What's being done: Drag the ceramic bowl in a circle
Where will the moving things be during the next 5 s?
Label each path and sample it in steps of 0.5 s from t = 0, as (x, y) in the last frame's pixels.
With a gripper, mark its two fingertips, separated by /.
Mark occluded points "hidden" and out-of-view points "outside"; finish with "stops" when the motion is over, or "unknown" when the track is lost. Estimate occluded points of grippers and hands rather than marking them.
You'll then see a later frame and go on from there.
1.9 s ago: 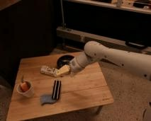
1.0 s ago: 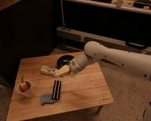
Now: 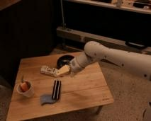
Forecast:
black ceramic bowl: (67, 64) (67, 64) (67, 64) (67, 64) (67, 64) (67, 64) (67, 64) (65, 63) (63, 65) (66, 71) (71, 75)
white labelled plastic bottle: (51, 72) (51, 72) (51, 72) (51, 72) (51, 72) (51, 72) (51, 72) (51, 72) (49, 74) (45, 78) (44, 79)
robot's right gripper: (56, 75)/(69, 75) (62, 73)/(75, 73) (67, 69)/(80, 71) (68, 66)/(80, 68) (68, 64)/(80, 66) (68, 64)/(80, 65) (66, 65)/(79, 65) (68, 67)/(74, 68) (70, 68)/(72, 68) (73, 68)/(76, 68) (79, 72)/(82, 72)

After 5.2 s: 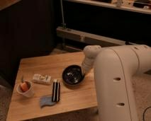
black ceramic bowl: (73, 76) (77, 82) (77, 86) (66, 86) (62, 84) (65, 78) (68, 75) (75, 76) (77, 80) (73, 85) (66, 84)
white labelled plastic bottle: (44, 79) (44, 79) (44, 79) (44, 79) (44, 80) (44, 85) (45, 85) (45, 85) (45, 85) (45, 85) (43, 84)
black and white striped block: (56, 92) (56, 92) (56, 92) (55, 92) (52, 93) (51, 93) stops
blue wavy sponge: (48, 101) (48, 101) (48, 101) (46, 101) (43, 101) stops
robot's right gripper: (82, 74)/(85, 74) (89, 79)/(93, 79) (86, 82)/(89, 82) (74, 81)/(77, 80) (70, 80)/(73, 79) (72, 74)/(75, 73) (75, 73)/(78, 73) (84, 74)/(87, 75) (86, 77)/(89, 77) (81, 82)/(84, 82) (74, 79)/(77, 79)

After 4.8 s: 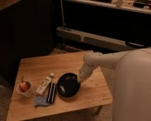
black ceramic bowl: (69, 85) (62, 81) (63, 78) (70, 78) (78, 79) (75, 83) (70, 87) (64, 88) (62, 85) (61, 81) (64, 77)
white labelled plastic bottle: (45, 85) (41, 84) (40, 84) (40, 84) (40, 84) (40, 84) (40, 84) (40, 84) (39, 84) stops
black and white striped block: (51, 93) (50, 92) (50, 92) (50, 92) (50, 92) (50, 92) (50, 92) (50, 92) (49, 92) stops
blue wavy sponge: (43, 101) (42, 103) (42, 103) (42, 103) (42, 103) (42, 103) (42, 103) (42, 103) (40, 105) (38, 105) (38, 105)
robot's right gripper: (77, 81)/(80, 80) (70, 77)/(73, 76) (71, 74)/(74, 73) (76, 74)/(79, 73) (86, 76)/(89, 76) (89, 81)/(92, 81) (78, 82)/(81, 81) (72, 83)/(75, 81) (70, 80)/(72, 79) (68, 75)/(71, 75) (72, 73)/(75, 73)

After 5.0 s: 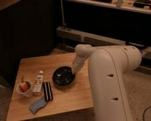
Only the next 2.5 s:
black ceramic bowl: (64, 77) (71, 75) (79, 77) (80, 82) (75, 85) (69, 85)
robot's right gripper: (72, 73)/(75, 73) (79, 73)/(81, 73) (87, 76)/(90, 76) (91, 80)/(94, 80) (84, 81)/(87, 80) (77, 80)/(80, 79)

